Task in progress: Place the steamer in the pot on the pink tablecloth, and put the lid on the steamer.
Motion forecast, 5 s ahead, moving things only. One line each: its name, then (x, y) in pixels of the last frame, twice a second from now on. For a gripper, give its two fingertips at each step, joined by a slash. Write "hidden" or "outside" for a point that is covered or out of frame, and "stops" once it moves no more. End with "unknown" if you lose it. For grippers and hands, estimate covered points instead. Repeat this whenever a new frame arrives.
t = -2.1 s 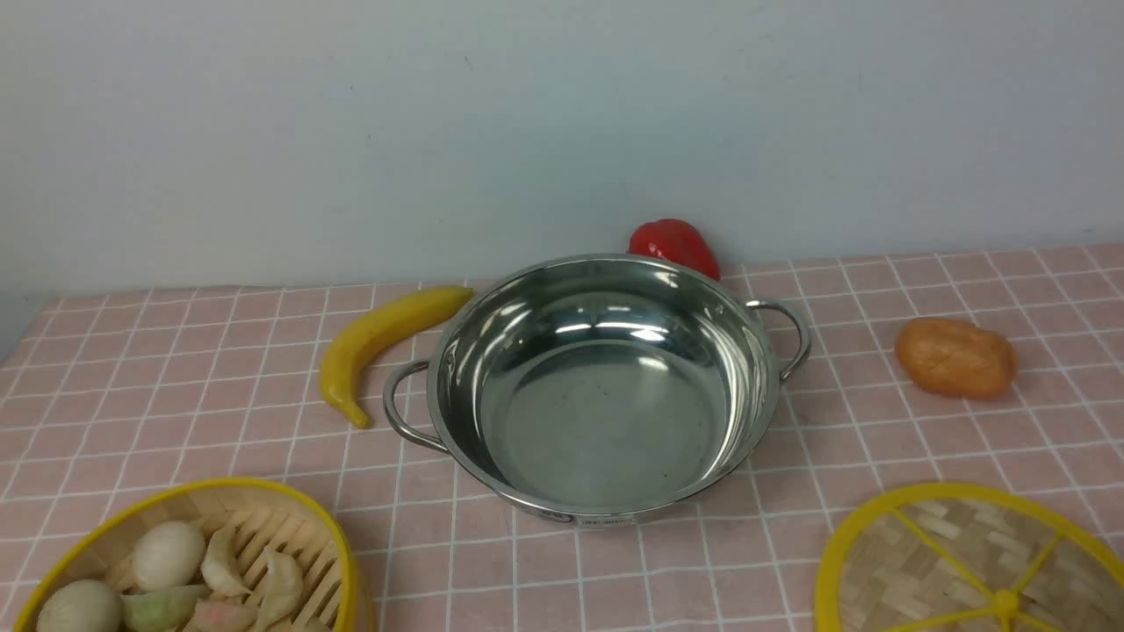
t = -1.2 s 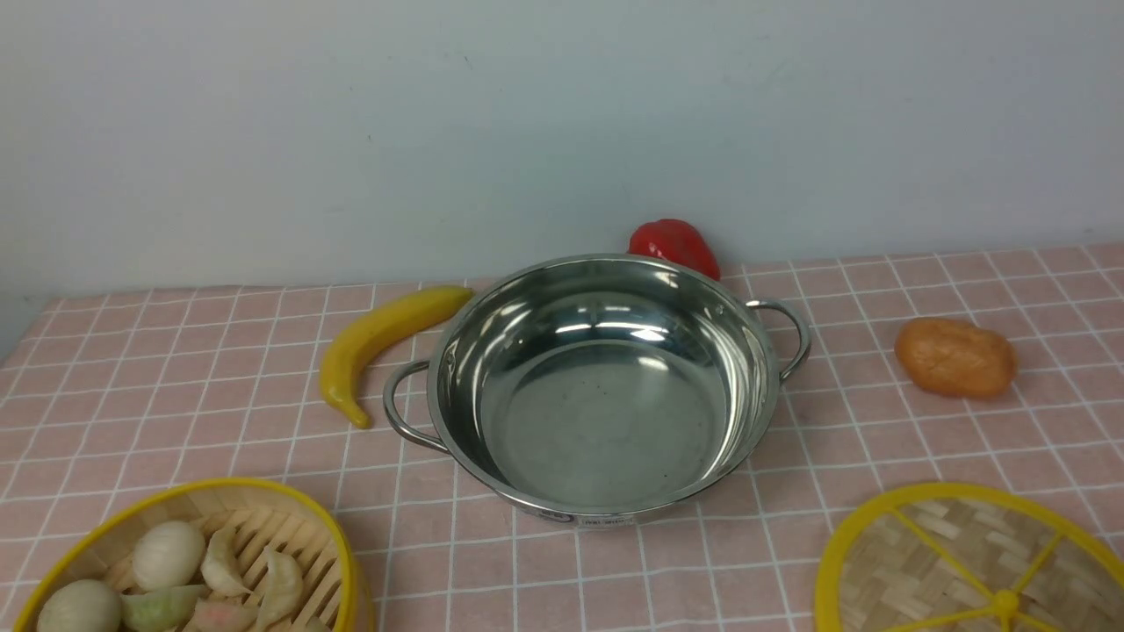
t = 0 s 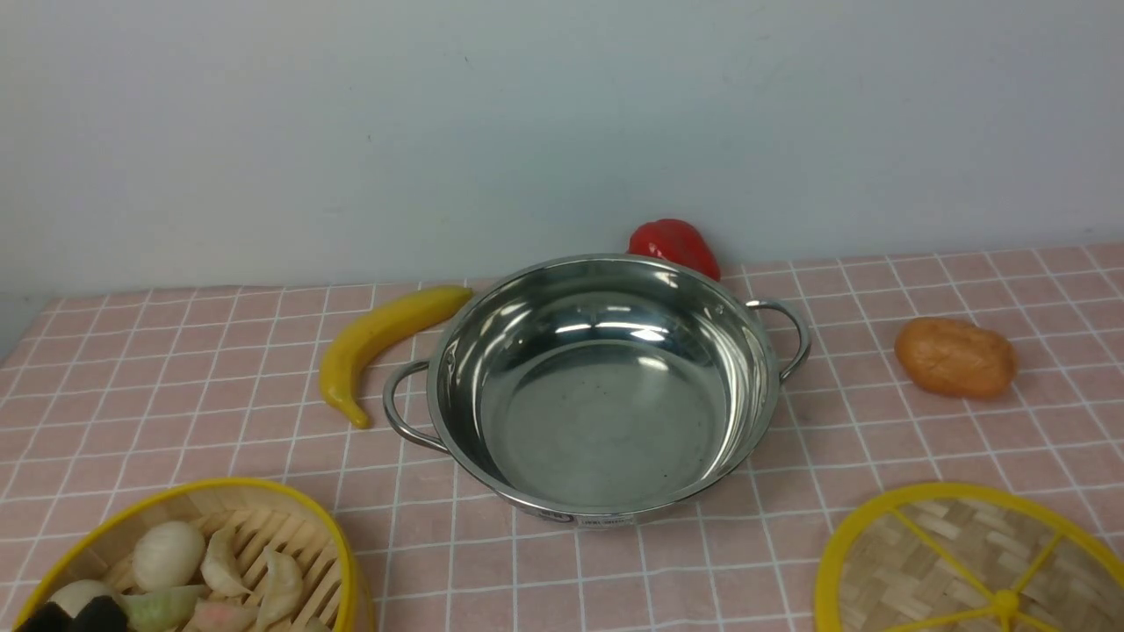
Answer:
bamboo steamer with buns and dumplings: (190, 609) (190, 609) (190, 609) (190, 609) (190, 609) (190, 609) (183, 610) (152, 585) (164, 463) (360, 364) (550, 301)
robot's left gripper: (76, 620)/(123, 617) (9, 565)/(39, 552) (126, 620)/outside outside outside outside outside outside (189, 454)/(200, 465) (410, 404)/(418, 417) (598, 352)/(603, 366)

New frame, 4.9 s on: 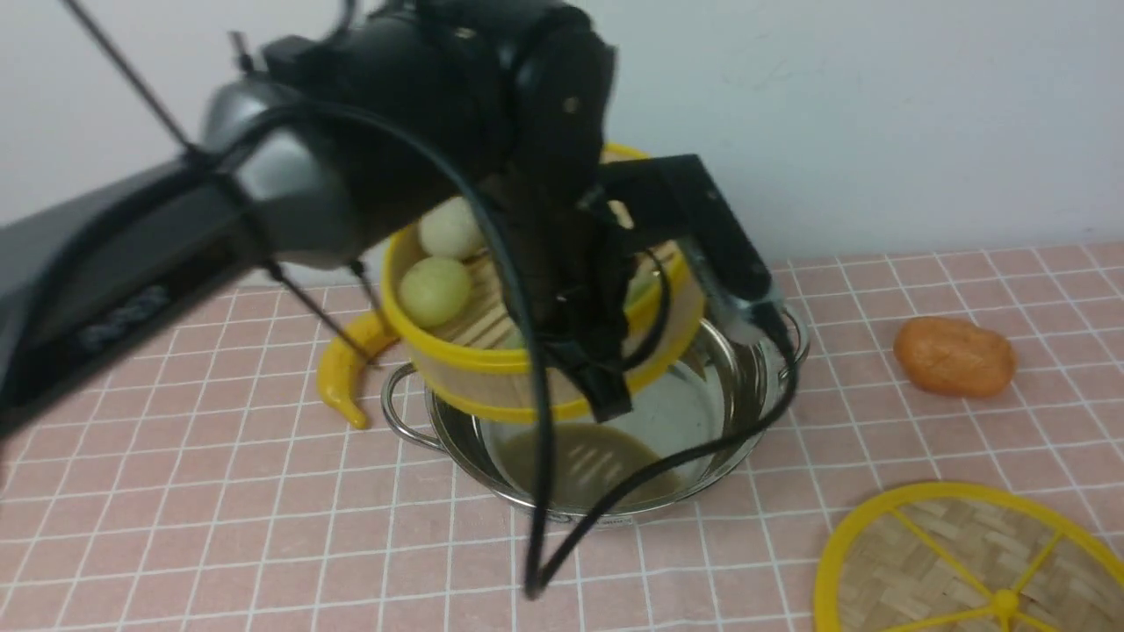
bamboo steamer with buns and dumplings: (541, 284) (587, 365) (596, 387) stops
robot's left gripper: (568, 343)/(574, 357) (619, 417)/(624, 430) (632, 445)/(641, 466) (579, 313)/(604, 375) outside outside (22, 420)/(32, 421) outside outside stops

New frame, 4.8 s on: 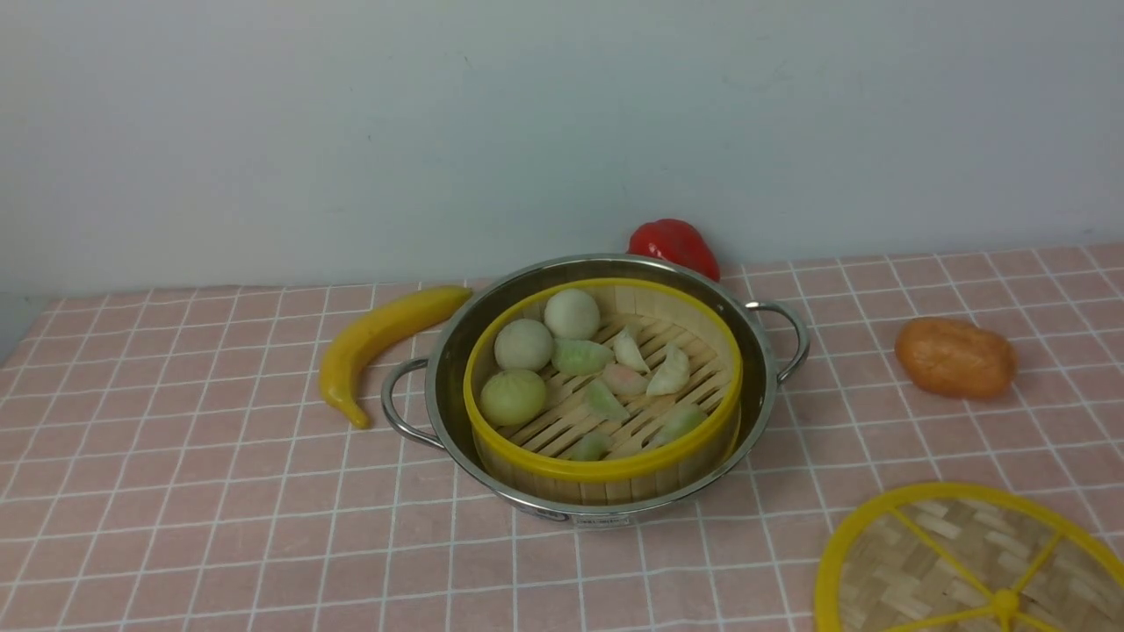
woven bamboo lid with yellow rim: (1001, 611) (1001, 611) (1001, 611) (1001, 611) (1009, 612) (1003, 568) (845, 382) (636, 310) (589, 261) (632, 329) (622, 352)
robot's right gripper: outside outside (1053, 563)/(1091, 556) (989, 569)/(1024, 565) (1002, 607)/(1036, 593) (1032, 610)/(1055, 601) (848, 264)/(866, 253) (607, 284)/(616, 267) (592, 241)/(604, 225) (650, 313)/(663, 299) (612, 325)/(623, 309)

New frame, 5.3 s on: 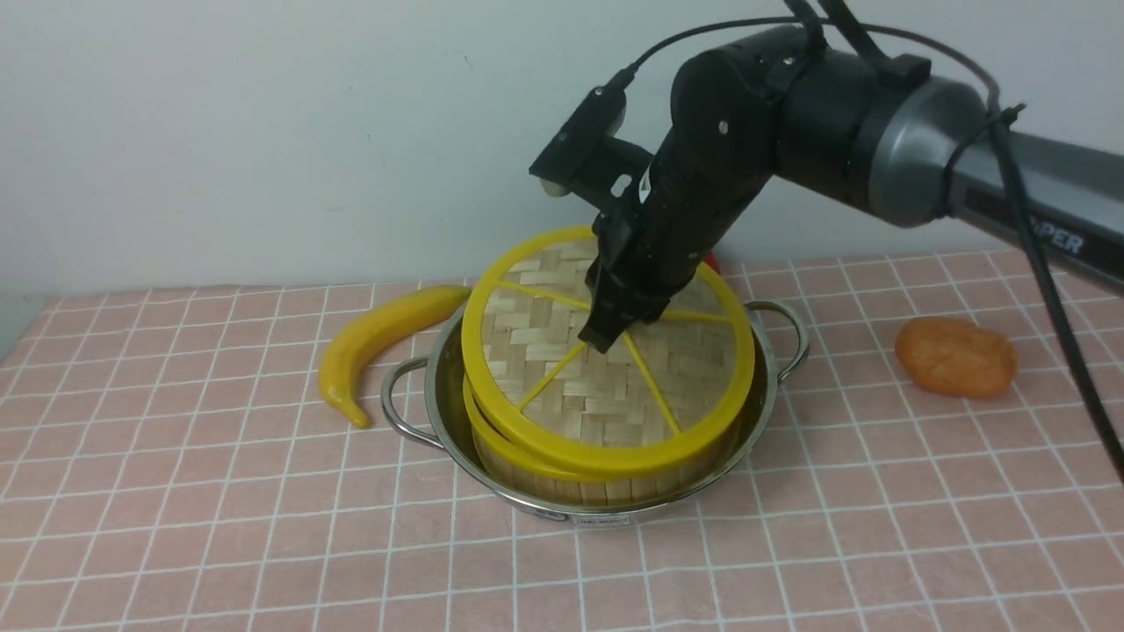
woven bamboo lid with yellow rim: (608, 351) (603, 346) (599, 353) (596, 361) (601, 371) stops
robot's right gripper: (607, 317)/(618, 301) (598, 306)/(609, 290) (588, 309)/(599, 294) (582, 315)/(592, 299) (591, 327)/(602, 312) (591, 331)/(611, 303) (638, 153)/(657, 137) (661, 55)/(661, 55) (947, 102)/(957, 96) outside outside

